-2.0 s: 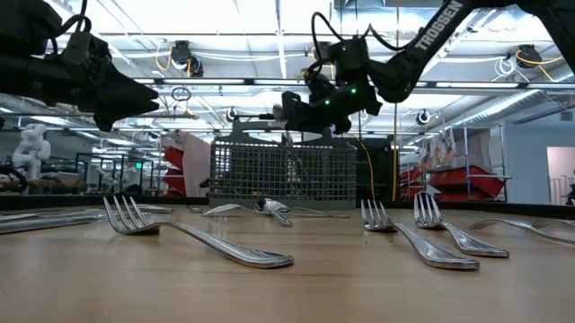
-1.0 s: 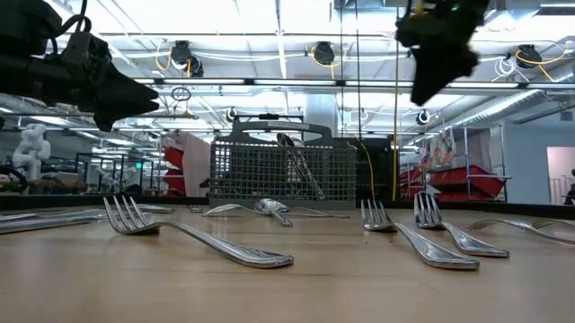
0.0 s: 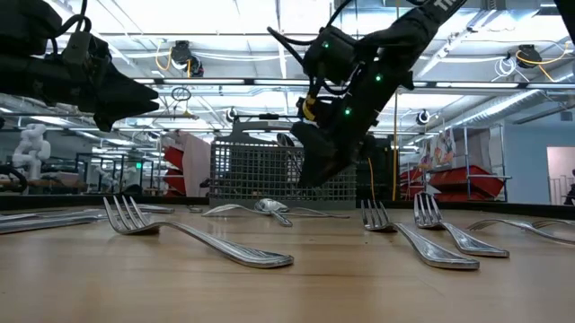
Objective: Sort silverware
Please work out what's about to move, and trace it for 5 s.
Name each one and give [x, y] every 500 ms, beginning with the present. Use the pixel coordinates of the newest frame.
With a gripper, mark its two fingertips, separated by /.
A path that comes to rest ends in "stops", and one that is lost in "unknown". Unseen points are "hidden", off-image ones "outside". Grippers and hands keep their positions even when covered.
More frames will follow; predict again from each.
metal spoon: [305, 212] [305, 212] [305, 212] [303, 207] [286, 165] [230, 66] [217, 23] [217, 23] [218, 22] [218, 21] [217, 17]
robot's left gripper: [158, 108]/[157, 97] [158, 109]/[156, 98] [158, 109]/[156, 98] [158, 109]/[156, 98] [158, 108]/[157, 97] [160, 63]/[154, 48] [171, 48]/[165, 33] [201, 28]/[195, 15] outside outside outside
robot's right gripper: [301, 185]/[312, 184] [302, 206]/[313, 204] [304, 214]/[313, 212] [306, 211]/[307, 211] [280, 158]/[280, 158] [226, 58]/[226, 58] [211, 9]/[211, 9] [210, 7]/[210, 7] [209, 9]/[209, 9] stops

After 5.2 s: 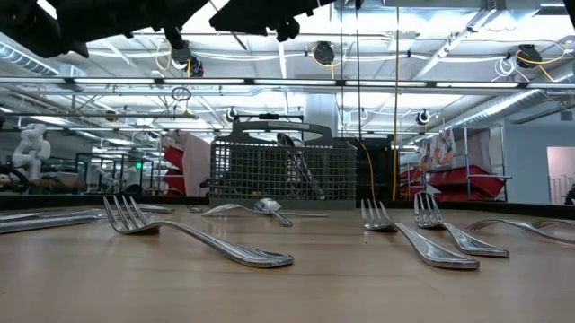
metal spoon: [217, 13] [226, 6] [252, 39] [285, 76] [292, 131] [295, 155] [297, 165] [297, 167] [296, 167] [296, 167] hidden
gray cutlery basket: [283, 170] [283, 170] [283, 170] [283, 170] [282, 169] [273, 171] stops
robot's left gripper: outside outside [255, 27]/[256, 27] [292, 67]/[292, 67] [304, 116]/[305, 115] [304, 138]/[307, 137] [302, 135]/[308, 134] [292, 77]/[299, 69] outside [201, 10]/outside [198, 19]/outside
robot's right gripper: [213, 23]/[216, 26] [257, 102]/[262, 103] [285, 117]/[288, 117] [311, 108]/[314, 110] [312, 103]/[316, 106] [314, 101]/[318, 104] [318, 95]/[321, 98] [318, 95]/[322, 97] [282, 141]/[290, 141] [280, 190]/[291, 189] [265, 214]/[278, 212]

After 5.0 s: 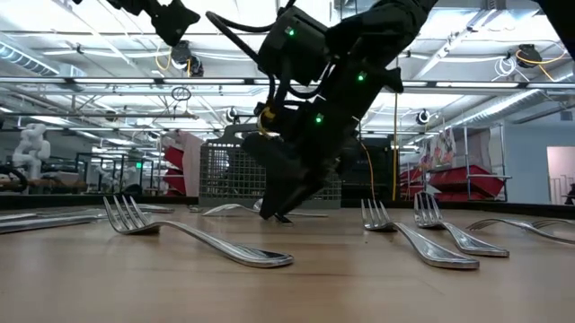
metal spoon: [273, 212] [268, 213] [272, 124] [286, 5] [284, 3] [282, 2] [280, 2] [276, 30] [270, 74] [276, 109] [286, 140]
robot's left gripper: [198, 19]/outside [199, 21]/outside [208, 21]/outside outside outside outside outside outside [273, 64]/[273, 64] [290, 102]/[291, 102] [291, 124]/[293, 123]
robot's right gripper: [265, 214]/[278, 212] [268, 216]/[270, 216] [267, 121]/[267, 121] outside outside outside outside [316, 29]/[329, 22] [307, 86]/[322, 83] [298, 103]/[312, 100] [297, 103]/[311, 100]

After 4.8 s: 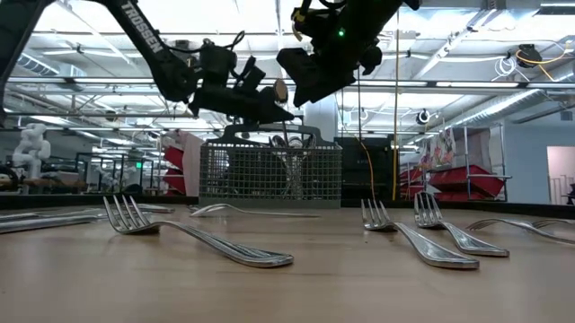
metal spoon: [284, 123] [289, 159] [291, 162] [293, 162] stops
metal spoon: [251, 212] [251, 212] [251, 212] [251, 212] [251, 212] [257, 212] [258, 170] [256, 92] [260, 26] [259, 6] [255, 6]
robot's left gripper: [293, 117]/[293, 117] [289, 123]/[294, 120] [272, 62]/[274, 53] outside outside outside outside outside outside outside outside
robot's right gripper: [297, 103]/[312, 100] [295, 104]/[309, 101] [287, 113]/[298, 112] [252, 178]/[261, 174] [243, 202]/[251, 196] [254, 215]/[257, 213] [253, 190]/[253, 190] [251, 73]/[251, 73] [259, 5]/[259, 5] outside [252, 0]/[252, 0]

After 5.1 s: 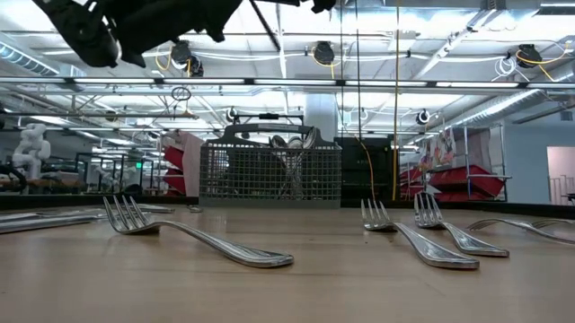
metal spoon: [254, 6] [243, 15] [242, 18] [256, 55] [274, 85] [293, 111] [295, 124] [295, 118] [295, 116] [295, 120] [294, 126]
robot's left gripper: outside outside outside [256, 40]/[256, 40] [293, 70]/[293, 70] [298, 95]/[298, 95] [301, 106]/[301, 106] [303, 98]/[303, 98] [300, 97]/[300, 97] [300, 107]/[300, 107] [296, 115]/[296, 115]
robot's right gripper: outside outside [261, 21]/[261, 21] [258, 18]/[258, 18] outside outside outside outside outside outside outside

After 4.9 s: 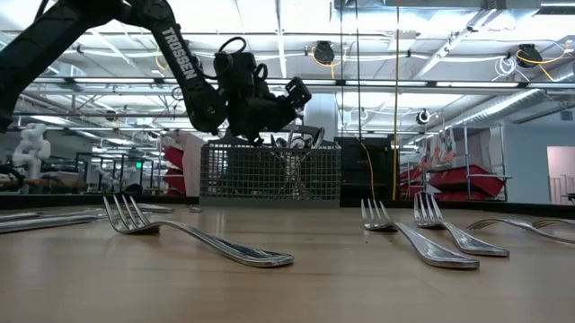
metal spoon: [294, 125] [295, 129] [296, 136] [296, 150] [296, 164] stops
robot's left gripper: [296, 113]/[296, 113] [296, 119]/[299, 116] [300, 123]/[305, 119] [306, 131]/[311, 129] [302, 141]/[307, 140] [294, 97]/[299, 97] [239, 64]/[243, 62] [189, 40]/[189, 33] [163, 117]/[167, 115] [165, 167]/[166, 166] [195, 164]/[191, 167]
robot's right gripper: outside outside outside outside outside outside [295, 11]/[295, 11] [304, 95]/[304, 95] [279, 112]/[284, 112] [287, 119]/[291, 118] [296, 125]/[300, 124]

